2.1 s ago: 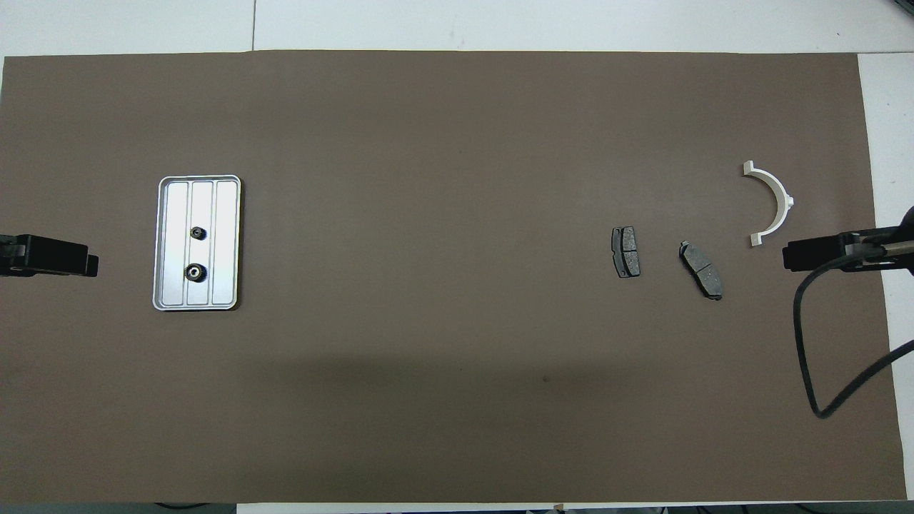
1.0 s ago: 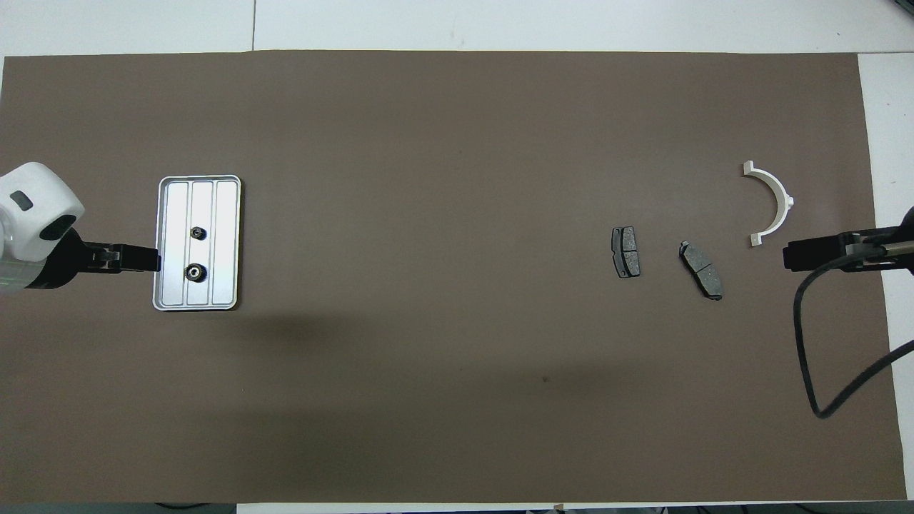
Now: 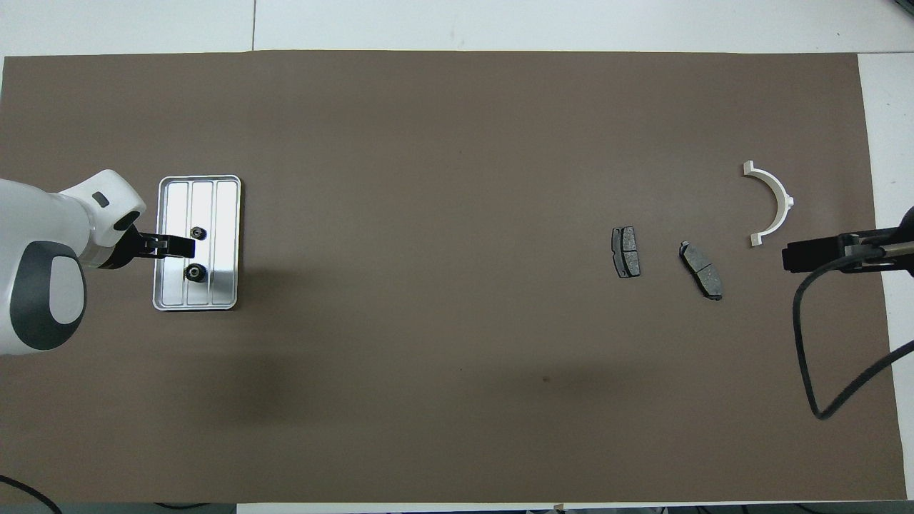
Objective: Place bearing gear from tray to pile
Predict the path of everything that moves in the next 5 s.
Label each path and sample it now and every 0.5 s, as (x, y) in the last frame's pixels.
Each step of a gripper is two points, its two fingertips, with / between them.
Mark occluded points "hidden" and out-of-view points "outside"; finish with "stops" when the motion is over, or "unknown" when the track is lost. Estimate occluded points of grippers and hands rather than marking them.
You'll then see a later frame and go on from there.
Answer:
larger black bearing gear: (196, 271) (196, 271) (196, 271) (196, 265) (198, 231) hidden hidden hidden (430, 260) (430, 260) hidden
robot's left gripper: (186, 249)/(132, 248) (206, 263)/(156, 263) (214, 275)/(169, 274) (199, 268)/(181, 268) (250, 214)/(228, 217) (422, 256)/(402, 261) (438, 259)/(421, 264) (442, 254)/(413, 263) (313, 209)/(253, 219) (162, 195)/(102, 197) (199, 211)/(146, 214)
robot's right gripper: (877, 253)/(790, 259) (877, 253)/(790, 259) (877, 253)/(790, 259) (877, 253)/(790, 259) (877, 253)/(790, 259) (875, 254)/(789, 260) (830, 251)/(753, 256) (768, 230)/(702, 233) (697, 233)/(637, 232) (571, 259)/(516, 250) (474, 276)/(425, 261)

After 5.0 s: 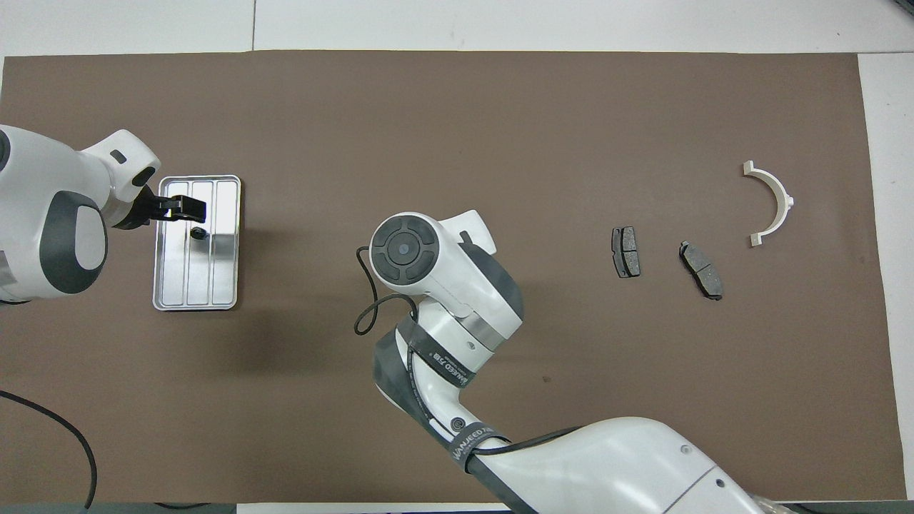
robot's left gripper: (198, 213)/(145, 216) (207, 233)/(157, 236) (211, 231)/(163, 232) (217, 230)/(178, 230) (207, 229)/(194, 229) (164, 193)/(149, 194) (336, 202)/(321, 206) (449, 258)/(436, 262) (449, 262)/(437, 266) (447, 268)/(435, 271) (450, 246)/(412, 260)
robot's right gripper: (470, 277)/(421, 261) (458, 261)/(417, 243) (452, 265)/(412, 247) (448, 265)/(418, 251) (441, 262)/(426, 254) (484, 232)/(467, 225) (635, 177)/(614, 173) (683, 173)/(664, 170) (688, 174)/(670, 172) (687, 175)/(667, 172) (715, 164)/(664, 162)

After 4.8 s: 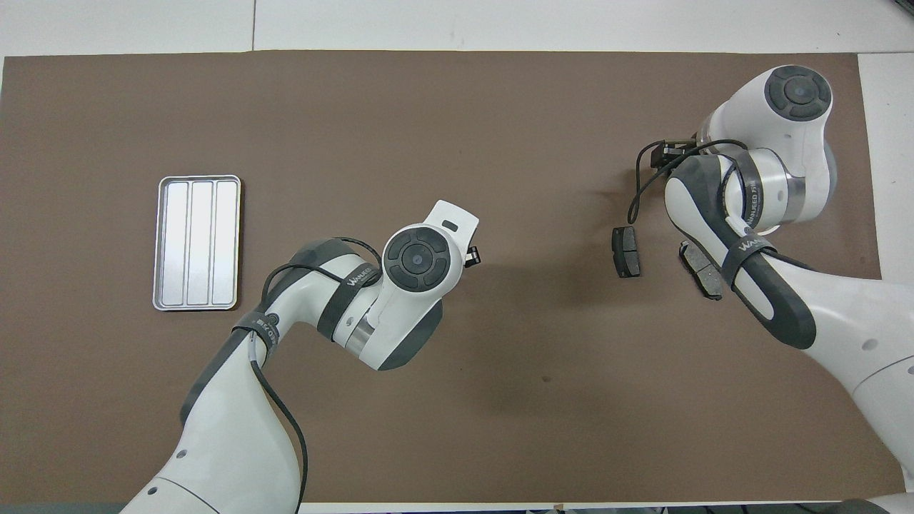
robot's left gripper: (451, 263)/(427, 271) (379, 185)/(323, 209) (39, 164)/outside (61, 232)/outside (64, 240)/outside (67, 246)/outside (65, 249)/outside (75, 249)/outside (84, 248)/outside (98, 240)/(13, 243) (99, 240)/(15, 242)
robot's right gripper: (706, 171)/(662, 169) (718, 155)/(663, 154) (608, 205)/(554, 186) (506, 264)/(456, 237) (459, 281)/(416, 255) (466, 276)/(425, 252) (464, 277)/(430, 257) (451, 269)/(442, 264) (477, 250)/(468, 245) (612, 176)/(601, 174) (642, 174)/(632, 173)

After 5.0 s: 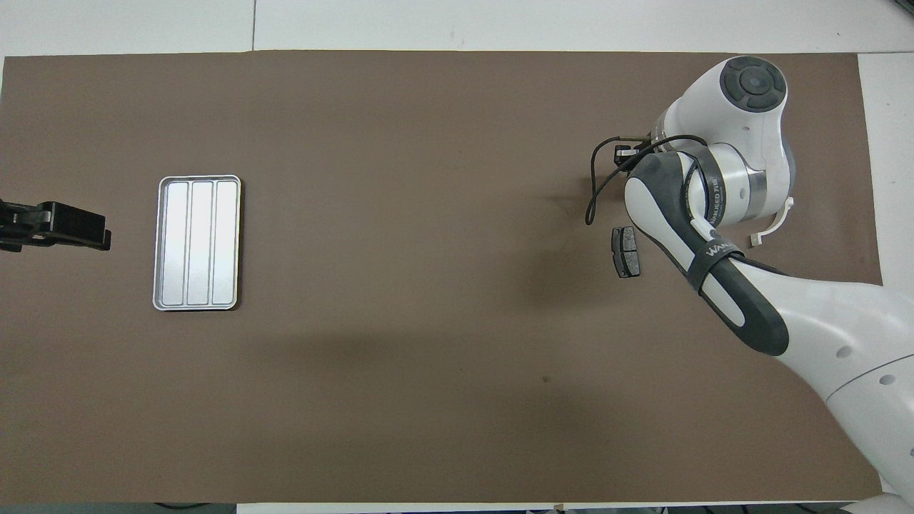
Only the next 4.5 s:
robot's left gripper: (99, 239)/(15, 242) (99, 238)/(15, 241) (100, 239)/(16, 241) (104, 238)/(20, 240) (109, 239)/(25, 240) (111, 239)/(28, 240) (114, 240)/(31, 241) stops
robot's right gripper: (642, 175)/(632, 174) (641, 176)/(625, 174) (658, 174)/(610, 170) (678, 169)/(629, 163) (719, 160)/(662, 163) (771, 194)/(700, 205) (799, 252)/(720, 264) (801, 234)/(724, 244) (793, 215)/(719, 224) (810, 206)/(732, 217)

